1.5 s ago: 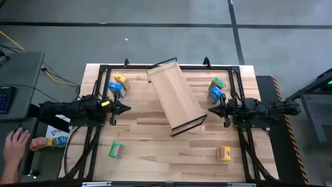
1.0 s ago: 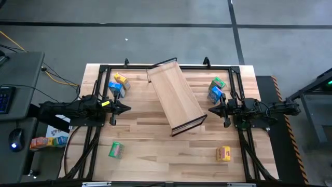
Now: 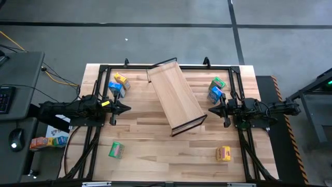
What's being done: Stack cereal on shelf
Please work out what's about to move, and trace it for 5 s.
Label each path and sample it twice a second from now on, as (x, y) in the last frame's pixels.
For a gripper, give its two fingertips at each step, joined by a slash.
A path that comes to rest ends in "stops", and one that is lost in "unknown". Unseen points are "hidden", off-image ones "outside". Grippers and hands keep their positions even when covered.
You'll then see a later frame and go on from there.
robot's right gripper: (208, 110)/(208, 110) (208, 110)/(208, 110) (208, 110)/(208, 110) (208, 110)/(208, 110) (208, 110)/(208, 110) (208, 110)/(208, 110) (208, 110)/(208, 110) (208, 110)/(208, 110) (211, 106)/(211, 106) (226, 88)/(226, 88) (228, 75)/(228, 75)

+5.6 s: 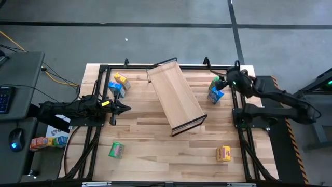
green cereal box: (217, 85) (217, 85) (217, 85) (217, 85) (216, 85) (211, 71) (190, 67) (180, 71) (179, 69) (178, 67) (177, 66)
robot's right gripper: (219, 76)/(227, 73) (214, 79)/(222, 75) (213, 83)/(221, 79) (212, 86)/(220, 81) (215, 84)/(219, 81) (208, 67)/(212, 64) (188, 69)/(191, 66) (182, 71)/(185, 67) (181, 70)/(184, 67) (180, 67)/(183, 63) (176, 67)/(181, 63)

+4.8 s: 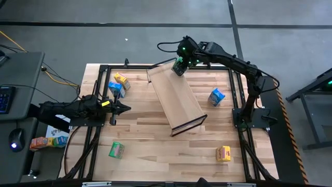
robot's right gripper: (177, 67)/(182, 62) (174, 65)/(179, 60) (178, 61)/(182, 56) (191, 64)/(195, 60) (188, 65)/(188, 64) (185, 64)/(185, 64) (183, 66)/(183, 66) (182, 68)/(182, 68) (182, 71)/(182, 71) (190, 70)/(190, 70) (202, 75)/(202, 75)

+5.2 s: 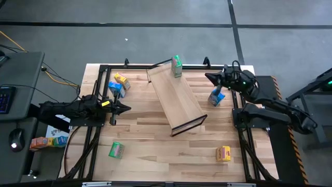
robot's left gripper: (131, 108)/(131, 109) (129, 106)/(129, 106) (129, 100)/(129, 101) (128, 88)/(130, 96) (129, 81)/(134, 88) (129, 89)/(132, 97) (123, 83)/(123, 92) (117, 81)/(117, 90) (116, 82)/(116, 91) (117, 84)/(116, 92) (114, 86)/(114, 91)

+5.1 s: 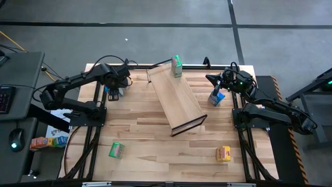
blue cereal box: (114, 90) (124, 90) (152, 88) (168, 91) (169, 90) (169, 90) (169, 90) (169, 90) (170, 90) (171, 88) (172, 87)
robot's left gripper: (115, 86)/(115, 91) (122, 85)/(123, 89) (149, 83)/(149, 88) (165, 85)/(164, 90) (165, 85)/(164, 89) (165, 85)/(164, 89) (165, 85)/(164, 89) (165, 85)/(164, 90) (166, 85)/(165, 89) (168, 81)/(166, 89) (166, 74)/(164, 82)
robot's right gripper: (206, 75)/(206, 75) (206, 75)/(206, 75) (206, 75)/(206, 75) (206, 75)/(206, 75) (206, 75)/(206, 75) (203, 78)/(203, 78) (190, 91)/(190, 91) (180, 93)/(180, 93) stops

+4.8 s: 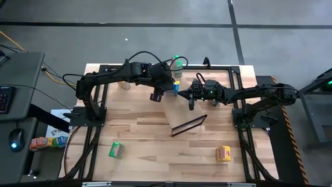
blue cereal box: (172, 87) (172, 86) (173, 85) (173, 85) (172, 86) (173, 86) (174, 87) (174, 86) (177, 85) (179, 84) (179, 84)
robot's left gripper: (168, 80)/(166, 88) (162, 68)/(162, 77) (160, 82)/(160, 82) (163, 89)/(163, 89) (164, 86)/(164, 86) (166, 84)/(166, 84) (159, 94)/(159, 94) (166, 92)/(166, 92) (172, 89)/(172, 89) stops
robot's right gripper: (177, 93)/(177, 93) (182, 90)/(182, 90) (187, 89)/(187, 89) (186, 84)/(186, 84) (183, 78)/(183, 78) (182, 80)/(182, 80) (182, 82)/(182, 82) (180, 84)/(180, 84) (180, 85)/(180, 85) (186, 84)/(186, 84) (187, 85)/(187, 85)

